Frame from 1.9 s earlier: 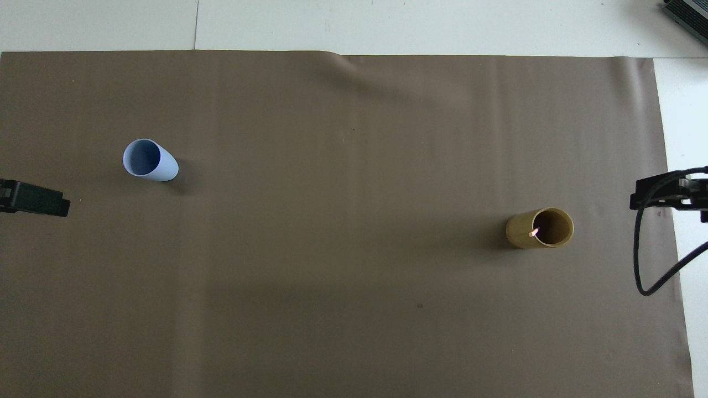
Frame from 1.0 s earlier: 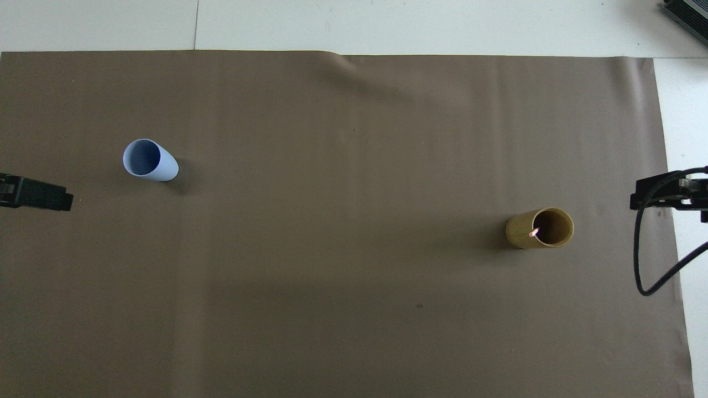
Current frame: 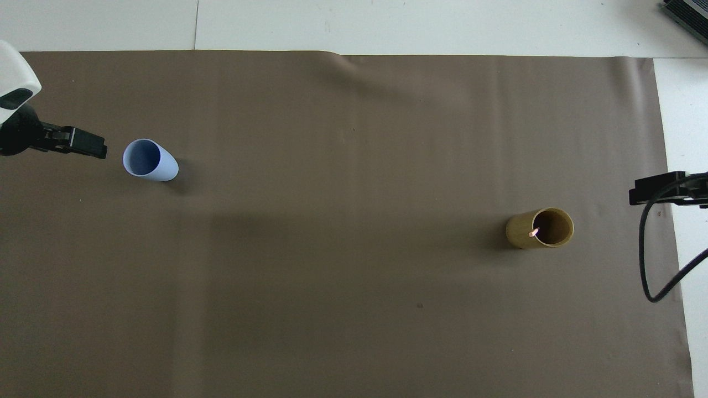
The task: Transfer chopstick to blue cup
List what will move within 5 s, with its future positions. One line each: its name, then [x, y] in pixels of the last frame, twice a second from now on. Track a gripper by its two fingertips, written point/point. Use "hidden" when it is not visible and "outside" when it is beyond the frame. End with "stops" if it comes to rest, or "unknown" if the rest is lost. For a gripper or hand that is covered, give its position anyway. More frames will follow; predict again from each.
blue cup: [150, 160] [150, 160] [151, 161] [152, 162] [160, 166] [270, 196] [338, 231] [363, 241] stops
robot's left gripper: [99, 150]/[45, 144] [123, 161]/[78, 155] [143, 160]/[102, 154] [134, 161]/[122, 159] [143, 164]/[141, 164] [254, 194]/[252, 193] [323, 229]/[321, 229] [345, 237]/[342, 237] [360, 230]/[324, 229] [281, 215]/[233, 212] [152, 198]/[100, 191]
robot's right gripper: [701, 200]/[635, 197] [692, 201]/[628, 200] [689, 203]/[627, 204] [688, 203]/[626, 204] [685, 204]/[623, 206] [673, 196]/[613, 199] [632, 188]/[594, 222] [583, 195]/[566, 238] [551, 193]/[540, 237] [535, 204]/[526, 248] [530, 225]/[527, 239]

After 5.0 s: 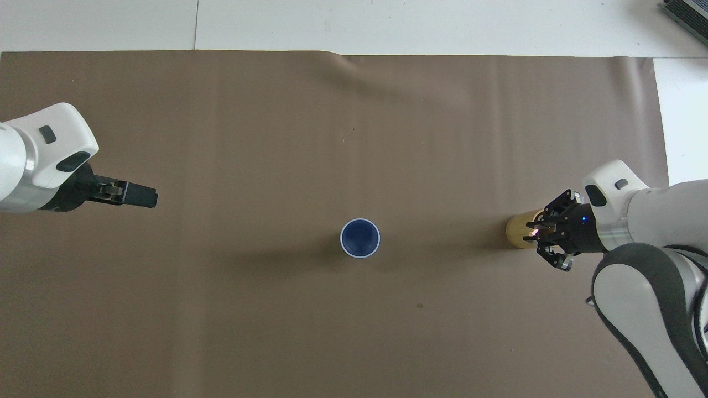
pink chopstick: [533, 233] [535, 242] [548, 243] [561, 244] [551, 242] [492, 230] [414, 216] [369, 213] [358, 217] stops
tan cylindrical holder: [540, 228] [539, 256] [543, 253] [543, 253] [543, 253] [543, 253] hidden hidden hidden hidden hidden
robot's left gripper: [152, 198]/[100, 191] [96, 188]/[33, 178] [85, 189]/[19, 179] stops
robot's right gripper: [530, 225]/[527, 239] [531, 229]/[530, 232] [539, 220]/[538, 224] [557, 225]/[556, 229] [558, 222]/[557, 226] [488, 206]/[485, 209] [419, 188]/[415, 191] [373, 185]/[370, 188] [360, 198]/[357, 201] [370, 201]/[355, 215] [388, 189]/[350, 218]

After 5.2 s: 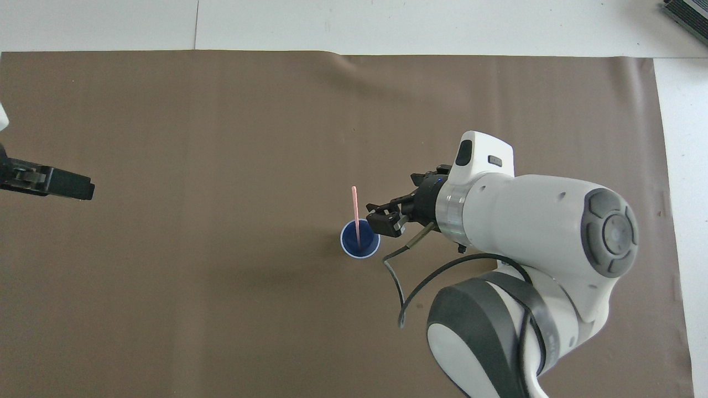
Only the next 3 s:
robot's left gripper: [85, 190]/[20, 181] [85, 190]/[20, 181] [85, 190]/[20, 181] [85, 190]/[20, 181] [72, 189]/[5, 181] [45, 187]/outside [50, 185]/outside
robot's right gripper: [413, 179]/[373, 207] [523, 174]/[471, 197] [606, 186]/[541, 185] [694, 194]/[626, 181] [685, 205]/[619, 192] [683, 212]/[618, 202] [683, 212]/[617, 202]

